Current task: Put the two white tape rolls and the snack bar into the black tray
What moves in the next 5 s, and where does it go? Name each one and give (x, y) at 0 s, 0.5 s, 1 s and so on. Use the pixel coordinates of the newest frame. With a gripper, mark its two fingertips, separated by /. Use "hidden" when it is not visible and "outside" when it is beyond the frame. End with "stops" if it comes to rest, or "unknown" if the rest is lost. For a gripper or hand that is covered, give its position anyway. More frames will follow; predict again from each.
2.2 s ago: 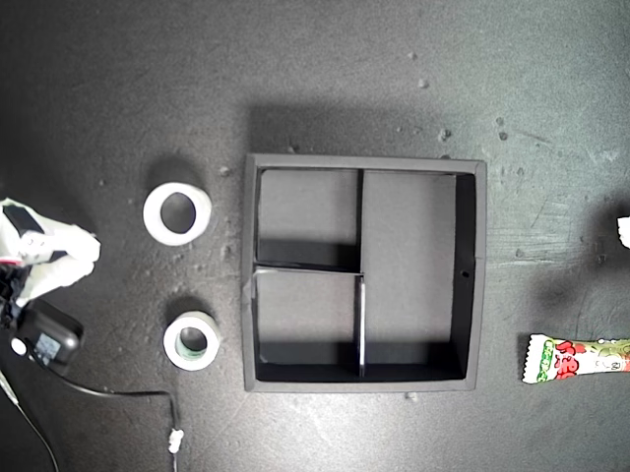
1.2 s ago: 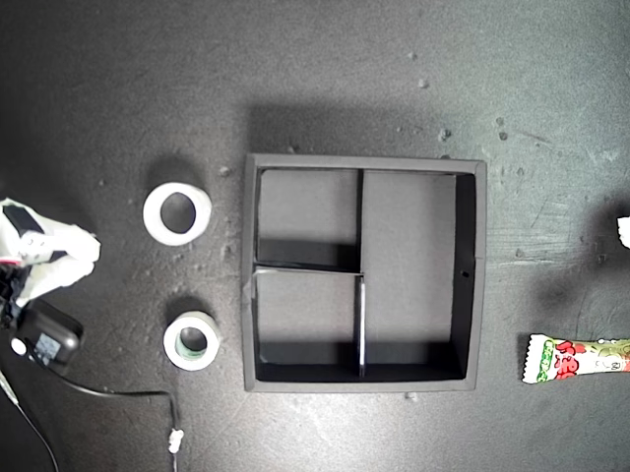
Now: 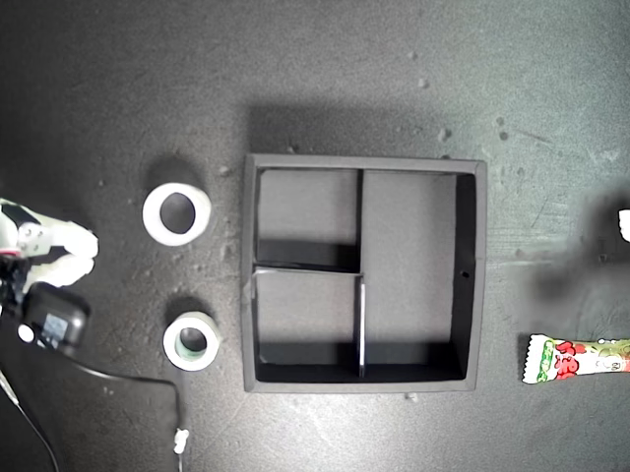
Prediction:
wide white tape roll: (177, 213) (177, 213) (177, 213) (177, 213) (177, 213) (183, 210) (192, 204) (219, 202) (302, 217) (302, 225) (300, 233)
robot's left gripper: (86, 252)/(86, 252) (98, 271)/(99, 270) (131, 278)/(148, 251) (130, 254)/(151, 225) (141, 246)/(165, 219) (147, 250)/(169, 227) (145, 232)/(147, 229) (203, 227)/(206, 224) (271, 244)/(274, 242) (278, 253)/(301, 233) (236, 239)/(259, 209)
robot's right gripper: (626, 238)/(626, 238) (582, 256)/(582, 256) (576, 255)/(576, 255) (576, 234)/(576, 234) (575, 226)/(575, 226) (577, 214)/(577, 214) (585, 168)/(585, 168) (620, 251)/(620, 249) (601, 385)/(598, 375) (613, 405)/(603, 355) (615, 409)/(608, 359)

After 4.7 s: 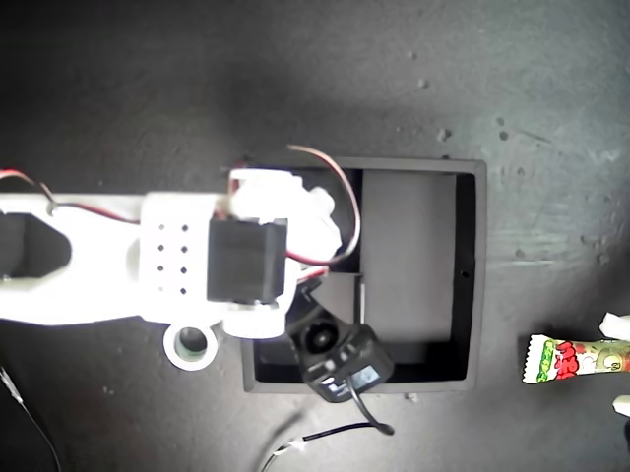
small white tape roll: (191, 341) (191, 341) (191, 341) (191, 341) (191, 341) (186, 339) (175, 332) (217, 326) (313, 345) (303, 334) (300, 331)
colorful wrapped snack bar: (626, 356) (626, 356) (592, 319) (557, 281) (495, 268) (441, 271) (428, 271) (406, 274) stops
robot's left gripper: (274, 247)/(300, 224) (191, 281)/(211, 252) (117, 384)/(135, 367) (117, 394)/(135, 382) (133, 387)/(150, 375) (165, 368)/(182, 355) (166, 344)/(169, 342) (195, 346)/(198, 343) (290, 362)/(294, 361) (280, 350)/(303, 334) (170, 317)/(172, 316)
robot's right gripper: (617, 413)/(607, 360) (612, 402)/(608, 361) (603, 377)/(604, 373) (561, 326)/(562, 321) (503, 282)/(500, 278) (429, 306)/(425, 305) (422, 305)/(418, 304) (439, 323)/(409, 313) (536, 325)/(536, 325) (534, 222)/(534, 222) outside

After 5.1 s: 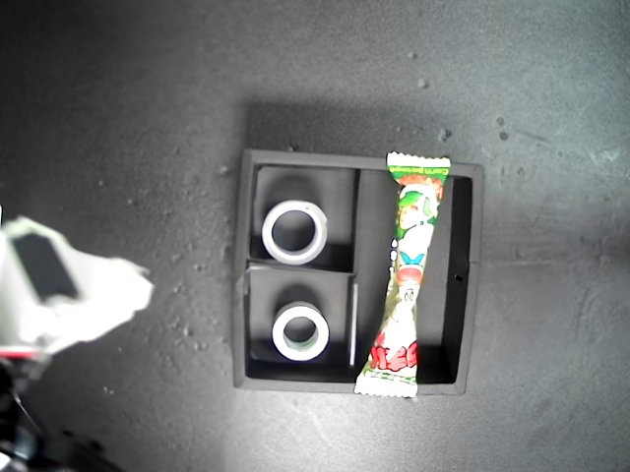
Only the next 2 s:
robot's left gripper: (119, 299)/(119, 299) (98, 263)/(98, 262) (103, 257)/(103, 256) (98, 254)/(99, 251) (86, 250)/(87, 248)
robot's right gripper: outside outside (614, 246)/(614, 246) (625, 249)/(625, 249) (627, 248)/(627, 248)

